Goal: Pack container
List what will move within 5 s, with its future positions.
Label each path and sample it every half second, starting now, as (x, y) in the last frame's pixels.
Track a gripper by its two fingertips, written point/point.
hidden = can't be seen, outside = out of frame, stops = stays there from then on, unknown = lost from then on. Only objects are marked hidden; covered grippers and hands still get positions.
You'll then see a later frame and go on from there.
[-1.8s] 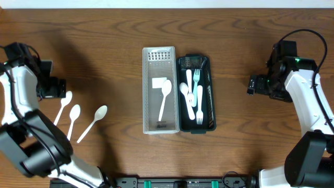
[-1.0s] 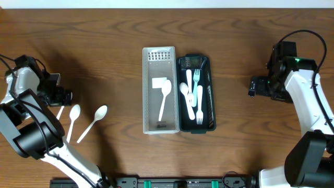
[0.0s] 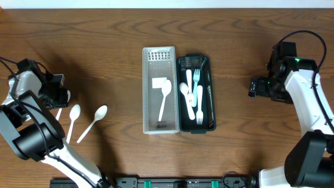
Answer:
white plastic spoon: (62, 107) (64, 108) (86, 106) (121, 102) (157, 98) stops
white plastic spoon: (164, 99) (164, 99) (164, 99) (164, 99) (164, 99) (169, 109) stops
robot's left gripper: (60, 106)/(66, 105) (64, 104)/(64, 104) (66, 99)/(67, 99) (113, 70)/(113, 70) (159, 90)/(161, 91) (138, 91)/(151, 97) (61, 99)/(81, 95) (47, 124)/(71, 115) (54, 126)/(77, 119) (63, 122)/(72, 119) (66, 121)/(70, 120)

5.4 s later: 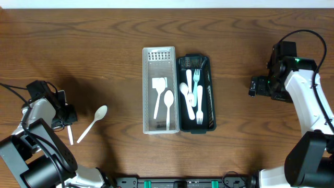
white plastic spoon: (68, 123) (76, 104) (108, 94) (151, 97) (157, 101) (162, 103) stops
white plastic spoon: (93, 123) (93, 123) (93, 123) hidden hidden (93, 123) (93, 123) (94, 122) (94, 121) (101, 115) (116, 100)
robot's left gripper: (67, 121)/(68, 121) (67, 111)/(68, 111) (114, 83)/(114, 83) (158, 96)/(159, 96) (147, 88)/(169, 100) (76, 86)/(104, 87) (78, 117)/(103, 116) (84, 123)/(106, 123) (91, 119)/(99, 119) (94, 119)/(95, 119) (96, 108)/(97, 108)

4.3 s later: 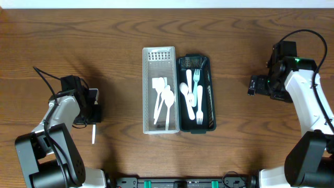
white plastic spoon: (95, 121) (110, 106) (124, 92) (152, 94) (159, 103) stops
robot's left gripper: (94, 119)/(95, 119) (95, 118)/(95, 118) (116, 88)/(117, 88) (159, 87)/(160, 87) (149, 82)/(172, 89) (89, 22)/(120, 20) (67, 57)/(101, 52) (57, 120)/(90, 111) (51, 132)/(85, 121) (56, 143)/(88, 134) (56, 143)/(89, 134)
robot's right gripper: (252, 92)/(279, 98) (252, 92)/(279, 98) (252, 92)/(279, 97) (252, 92)/(279, 97) (252, 91)/(279, 96) (262, 32)/(290, 37) (282, 47)/(318, 51) (264, 112)/(297, 117) (258, 130)/(289, 135) (259, 131)/(290, 136) (252, 107)/(283, 108)

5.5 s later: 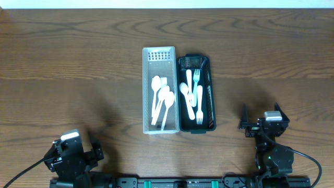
robot's left gripper: (56, 143)/(89, 134) (56, 143)/(89, 134) (57, 143)/(90, 134) (68, 112)/(98, 105) (85, 107)/(113, 105) (89, 109)/(116, 107) (89, 109)/(116, 107) (89, 109)/(116, 107) (86, 107)/(113, 105) stops

